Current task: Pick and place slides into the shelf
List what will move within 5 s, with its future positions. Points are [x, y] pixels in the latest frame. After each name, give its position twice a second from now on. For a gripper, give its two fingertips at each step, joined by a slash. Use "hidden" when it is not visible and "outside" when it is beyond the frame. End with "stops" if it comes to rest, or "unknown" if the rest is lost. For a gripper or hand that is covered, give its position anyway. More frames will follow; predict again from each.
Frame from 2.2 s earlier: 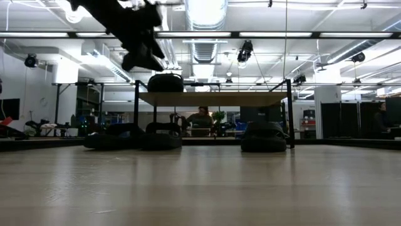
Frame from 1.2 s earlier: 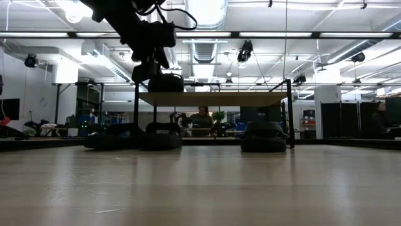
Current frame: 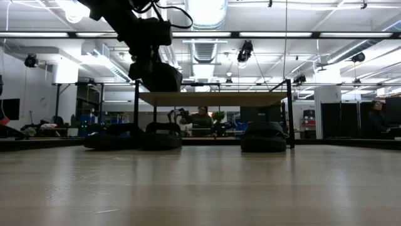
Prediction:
robot's left gripper: [157, 65]/[157, 65] [152, 70]/[152, 70] [152, 70]/[152, 70] [149, 61]/[149, 68] [145, 58]/[144, 66] [136, 38]/[137, 42] [134, 39]/[135, 40] [122, 13]/[123, 10] [116, 20]/[117, 17] [108, 13]/[109, 9] [108, 13]/[109, 9]
robot's right gripper: outside outside outside outside outside outside outside [237, 1]/[236, 2] [245, 36]/[242, 35] [240, 83]/[235, 77] [262, 123]/[256, 112]

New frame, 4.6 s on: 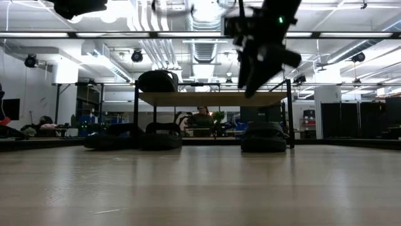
black slide sandal: [263, 138] [263, 138] [263, 138] [265, 138] [267, 138] [268, 138] [268, 138] [267, 136] [264, 134] [256, 118] [239, 86]
robot's left gripper: [107, 12]/[108, 8] [108, 13]/[109, 10] [109, 15]/[110, 11] [111, 16]/[112, 13] [111, 17]/[112, 14] [111, 20]/[112, 17] [109, 21]/[109, 18] stops
robot's right gripper: [244, 96]/[238, 88] [265, 125]/[259, 113] [269, 137]/[265, 123] [267, 136]/[266, 124] [267, 134]/[267, 130] [267, 140]/[267, 129] [265, 134]/[265, 123] [268, 136]/[268, 127] [266, 132]/[266, 132] [255, 105]/[255, 105] [239, 64]/[239, 64]

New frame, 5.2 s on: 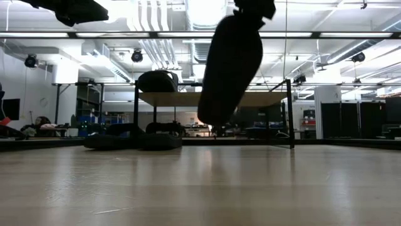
black slide sandal: [231, 70] [216, 39] [212, 29] [212, 32] [206, 43] [202, 59] [200, 67] [198, 75] [196, 78] [193, 81] [195, 82]
robot's right gripper: [233, 52]/[233, 52] [219, 18]/[219, 18] [219, 14]/[219, 14] [218, 16]/[218, 16] [211, 30]/[211, 30] [206, 43]/[206, 43] [203, 61]/[203, 61] [201, 65]/[201, 65] [195, 69]/[196, 68] [193, 71]/[195, 67] [190, 68]/[194, 60]

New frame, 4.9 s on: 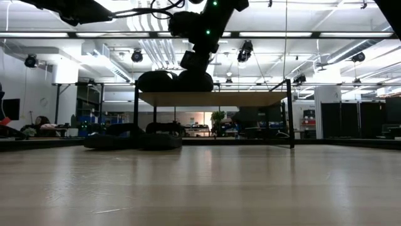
black slide sandal: [115, 138] [115, 138] [115, 138] [115, 138] [115, 138] [115, 138] [115, 138] [113, 127] [110, 112] [107, 98] [108, 82]
robot's left gripper: [111, 22]/[112, 20] [111, 22]/[112, 20] [112, 40]/[114, 40] [120, 85]/[119, 92] [115, 96]/[114, 105] [115, 104]/[114, 112] [119, 114]/[118, 122] [120, 119]/[120, 122] [110, 106]/[110, 106] [102, 81]/[102, 81] [99, 66]/[99, 66]
robot's right gripper: [191, 71]/[195, 63] [191, 55]/[196, 47] [208, 28]/[213, 22] [222, 19]/[226, 14] [223, 22]/[227, 17] stops

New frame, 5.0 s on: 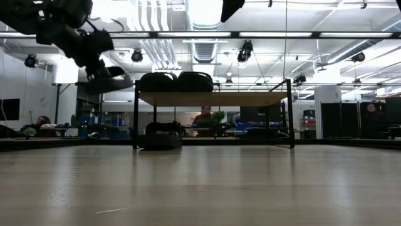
black slide sandal: [108, 82] [120, 53] [115, 31] [114, 16] [119, 10] [127, 8] [135, 6] [142, 2] [154, 0] [159, 0] [162, 0]
robot's left gripper: [99, 66]/[99, 66] [116, 40]/[116, 40] [119, 17]/[119, 17] [122, 12]/[122, 12] [129, 2]/[129, 2] [141, 0]/[141, 0] outside outside outside outside outside
robot's right gripper: [223, 22]/[226, 17] [200, 8]/[200, 7] outside outside outside outside outside outside outside outside outside

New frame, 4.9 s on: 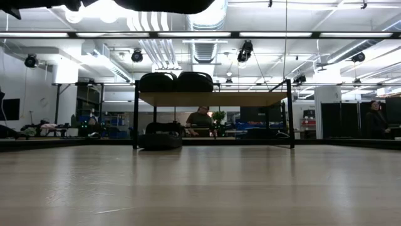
black slide sandal: [162, 0] [163, 0] [167, 0] [170, 1] [170, 14] [183, 29] [192, 28] [198, 27] [202, 24] [203, 23] [206, 26]
robot's left gripper: outside outside/[128, 2] outside outside [149, 5]/[150, 5] [164, 17]/[165, 19] [174, 19]/[174, 22] [179, 16]/[180, 19] [181, 13]/[181, 16] [185, 7]/[185, 10] [186, 5]/[186, 8]
robot's right gripper: outside outside outside outside outside outside outside [205, 6]/[208, 3] [209, 14]/[211, 10] [212, 17]/[213, 13] [214, 18]/[214, 18]

